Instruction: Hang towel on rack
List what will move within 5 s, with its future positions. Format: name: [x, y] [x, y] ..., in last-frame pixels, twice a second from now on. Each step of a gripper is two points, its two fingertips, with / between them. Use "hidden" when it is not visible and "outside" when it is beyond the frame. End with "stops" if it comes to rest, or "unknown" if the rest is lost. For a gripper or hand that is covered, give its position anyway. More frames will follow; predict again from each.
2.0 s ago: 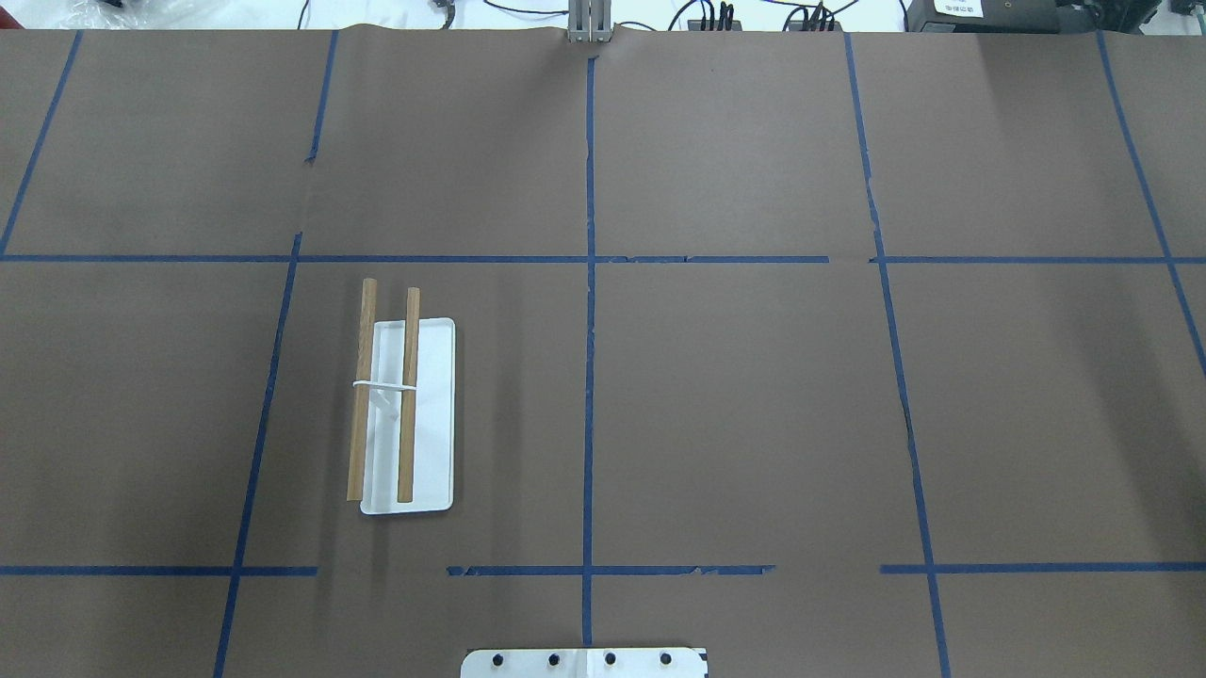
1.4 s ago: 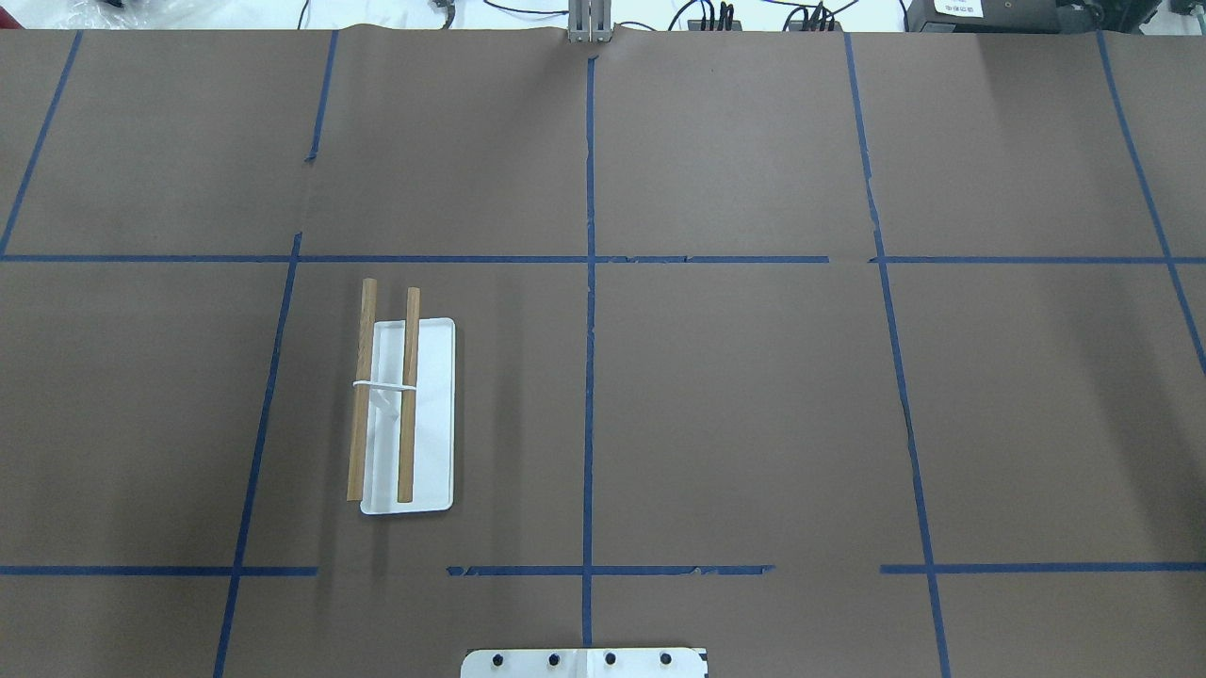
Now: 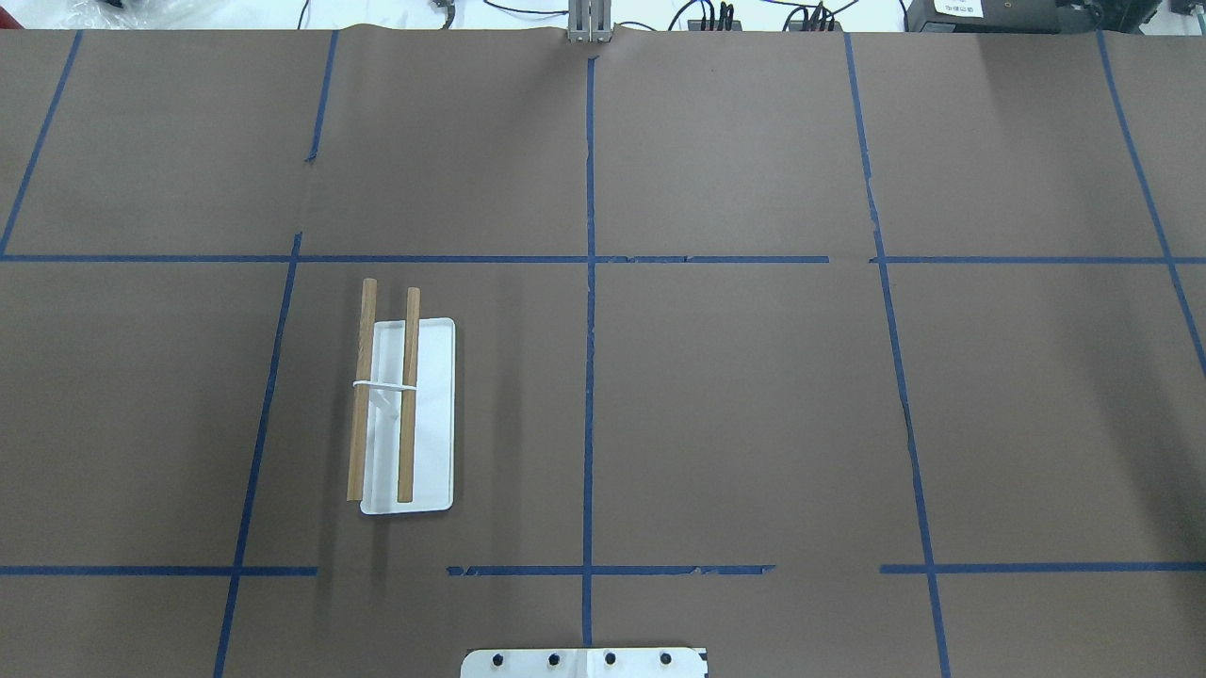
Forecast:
purple towel: hidden hidden hidden hidden hidden hidden [1200, 320] [1126, 295] [987, 285] [762, 273] [652, 277]
robot's left gripper: outside outside outside outside outside outside outside outside [79, 164]/[133, 166] [304, 204]/[365, 172] [466, 229]/[510, 190]
robot's right gripper: outside outside outside outside outside outside outside [1173, 231]/[1174, 230] [945, 238]/[946, 237] [743, 220]/[744, 219] [662, 209]/[663, 209]

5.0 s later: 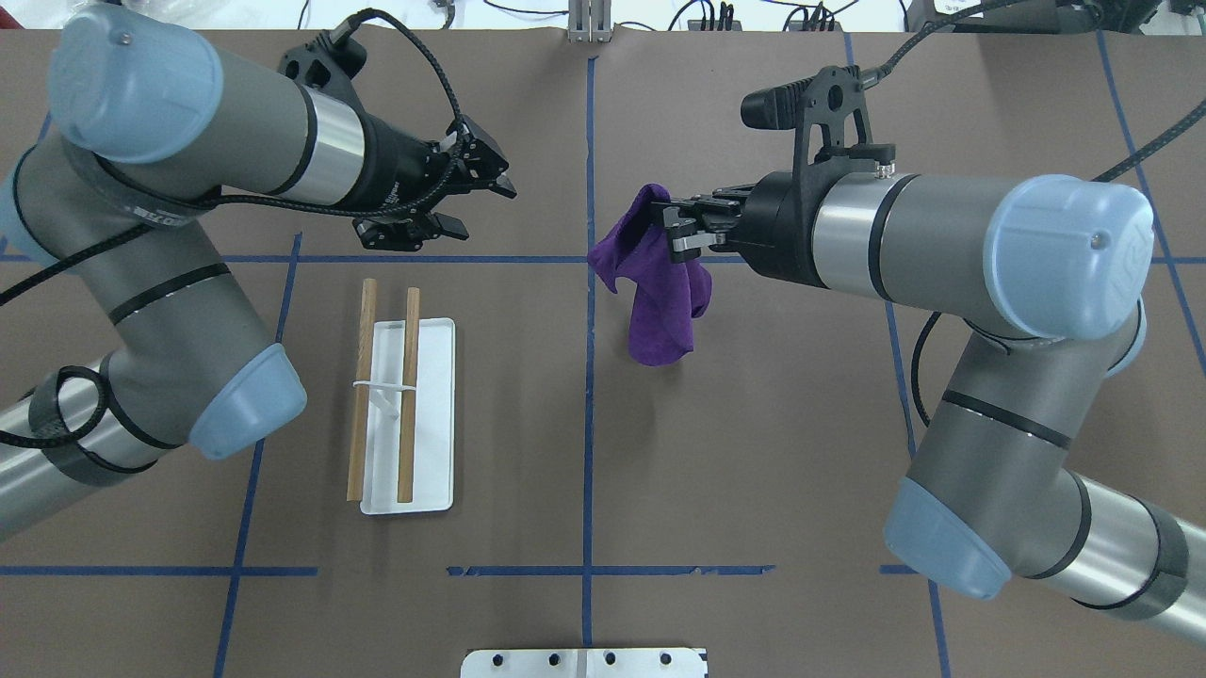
purple towel: [652, 277] [623, 274] [605, 276] [597, 278] [569, 293] [525, 319] [462, 345] [411, 354] [384, 350] [372, 346] [367, 341]
robot's left gripper: [466, 229]/[510, 190] [517, 243]/[559, 201] [537, 260]/[579, 219] [564, 249]/[569, 245] [565, 249]/[566, 247] [542, 254]/[544, 253] [431, 280]/[433, 279] [328, 313]/[329, 312] [285, 316]/[287, 316] [269, 308]/[271, 308] [253, 303]/[274, 307]
robot's right gripper: [662, 209]/[663, 209] [627, 206]/[629, 205] [604, 201]/[605, 200] [594, 207]/[595, 206] [582, 234]/[593, 230] [588, 300]/[650, 272] [742, 287]/[817, 260] [937, 290]/[1008, 256] [1070, 291]/[1139, 250] [1130, 279]/[1195, 236] [1181, 278]/outside

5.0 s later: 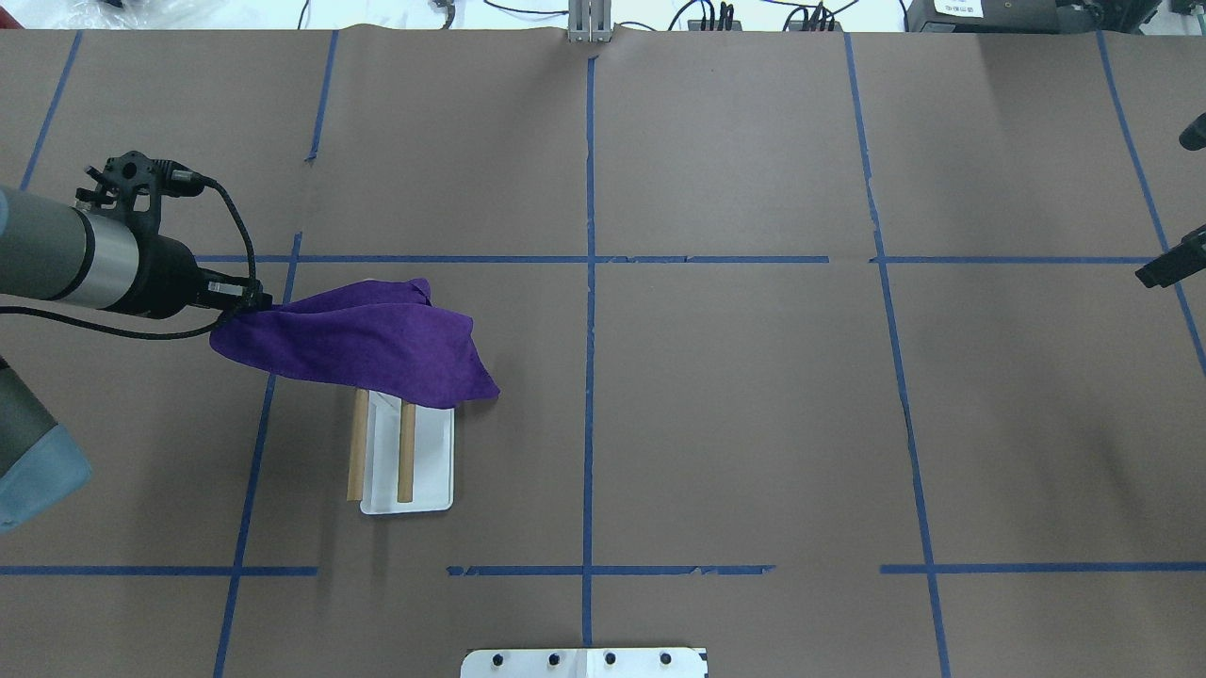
purple towel: [367, 341] [413, 345] stops
robot's left gripper: [253, 303]/[274, 307] [122, 241]/[188, 268] outside outside outside outside outside stops
robot's right gripper: [1181, 278]/outside outside outside outside stops

